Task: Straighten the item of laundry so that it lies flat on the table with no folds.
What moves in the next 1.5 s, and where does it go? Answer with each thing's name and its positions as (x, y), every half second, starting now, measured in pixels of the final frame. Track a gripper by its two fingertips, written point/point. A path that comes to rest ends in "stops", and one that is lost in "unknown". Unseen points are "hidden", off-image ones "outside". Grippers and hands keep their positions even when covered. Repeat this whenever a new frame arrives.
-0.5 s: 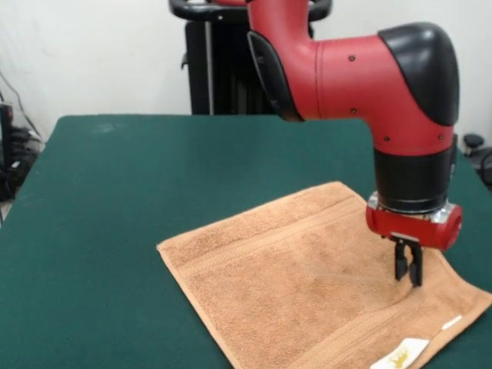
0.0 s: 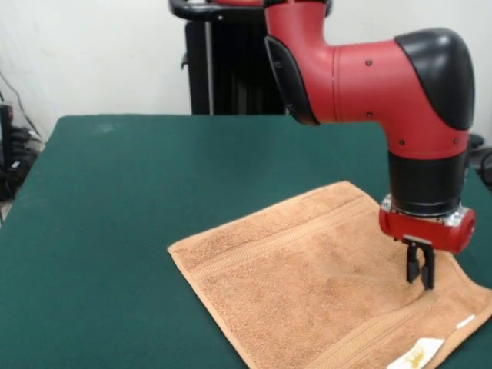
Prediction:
gripper: (425, 288)/(425, 288) (423, 288)/(423, 288) (447, 298)/(414, 286) (393, 273)/(364, 260)

